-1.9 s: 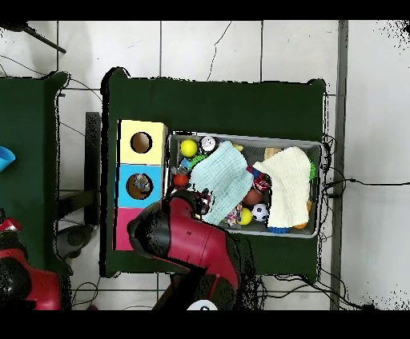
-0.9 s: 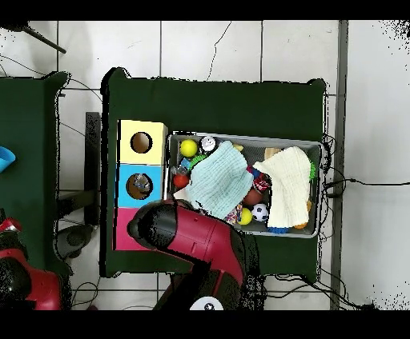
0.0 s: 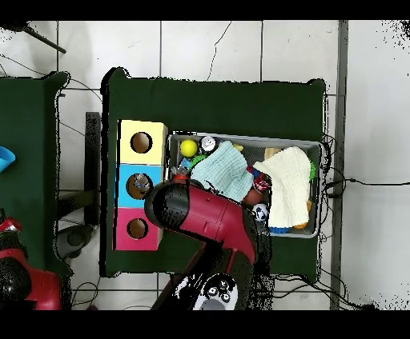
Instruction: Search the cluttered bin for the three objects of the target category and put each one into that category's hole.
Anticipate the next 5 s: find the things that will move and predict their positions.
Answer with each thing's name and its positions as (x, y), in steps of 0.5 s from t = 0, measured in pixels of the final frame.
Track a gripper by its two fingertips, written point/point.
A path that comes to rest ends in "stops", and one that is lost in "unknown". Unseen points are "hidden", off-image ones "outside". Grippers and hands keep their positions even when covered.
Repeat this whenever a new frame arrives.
gripper: (200, 185)/(213, 189) (202, 172)/(215, 176) (198, 169)/(211, 172) (189, 168)/(201, 172) (185, 167)/(197, 170) (186, 164)/(198, 168) (194, 160)/(206, 164) (198, 150)/(209, 155) (187, 143)/(199, 148) (175, 140)/(186, 145) (186, 138)/(197, 143)

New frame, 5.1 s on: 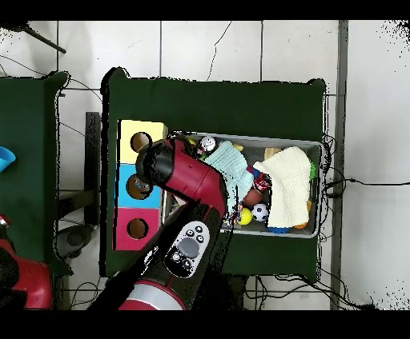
gripper: (189, 137)/(200, 143) (186, 141)/(198, 147) (182, 142)/(194, 147) (183, 143)/(195, 148) (184, 145)/(195, 150) (184, 152)/(195, 157) (187, 160)/(197, 165) (186, 161)/(197, 166) (181, 160)/(191, 165) (179, 162)/(189, 167) (179, 162)/(189, 168)

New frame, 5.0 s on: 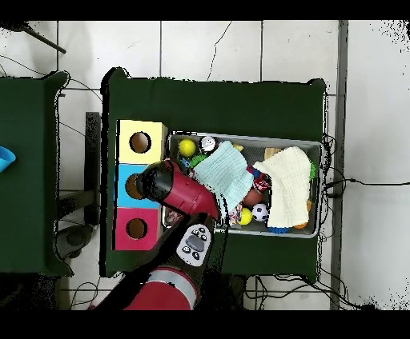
green spiky ball: (199, 165) (199, 164) (199, 164) (197, 165) (196, 167) (190, 167) (189, 168) (187, 170) (184, 173) (184, 169) (184, 169)
gripper: (179, 162)/(189, 168) (179, 161)/(190, 166) (182, 163)/(188, 166) (180, 166)/(186, 169) (175, 176)/(181, 179) (171, 176)/(178, 179) (170, 175)/(177, 177) (166, 176)/(173, 179) (164, 179)/(171, 181) (163, 175)/(171, 178) (163, 175)/(171, 178)

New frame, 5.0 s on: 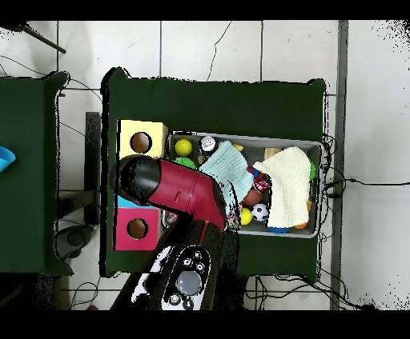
green spiky ball: (184, 169) (179, 170) (177, 172) stops
gripper: (163, 175)/(171, 178) (158, 177)/(166, 179) (153, 179)/(161, 181) (151, 179)/(159, 181) (150, 180)/(157, 182) (149, 180)/(157, 182) (149, 180)/(156, 183) (148, 179)/(155, 183) (147, 175)/(154, 179) stops

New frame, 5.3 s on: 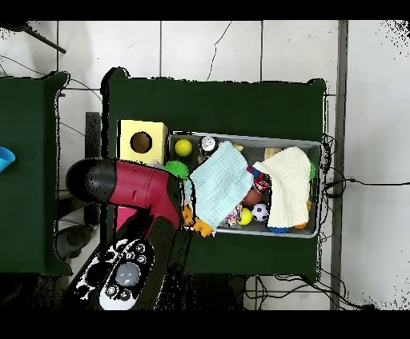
green spiky ball: (176, 173) (176, 170) (176, 169) (177, 169) (186, 168) (191, 167) stops
gripper: (147, 170)/(154, 174) (146, 165)/(153, 168) (146, 165)/(153, 169) (145, 164)/(154, 169) (146, 164)/(157, 170) (146, 163)/(158, 170) (149, 164)/(156, 168) (150, 164)/(156, 168) (150, 165)/(156, 168) (140, 171)/(147, 175) (129, 181)/(136, 184)

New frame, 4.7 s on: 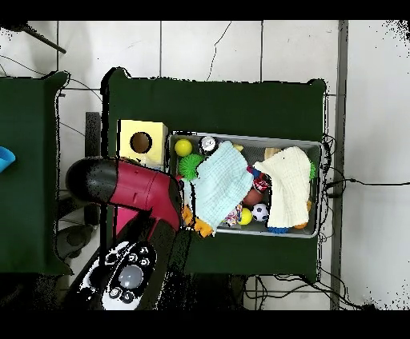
gripper: (138, 173)/(145, 176) (129, 180)/(136, 184) (132, 179)/(139, 183) (137, 179)/(143, 183) (127, 191)/(133, 195) (104, 202)/(111, 206) (91, 201)/(99, 205) (97, 201)/(104, 205) (114, 202)/(121, 206) (140, 201)/(146, 205) (143, 202)/(149, 206)

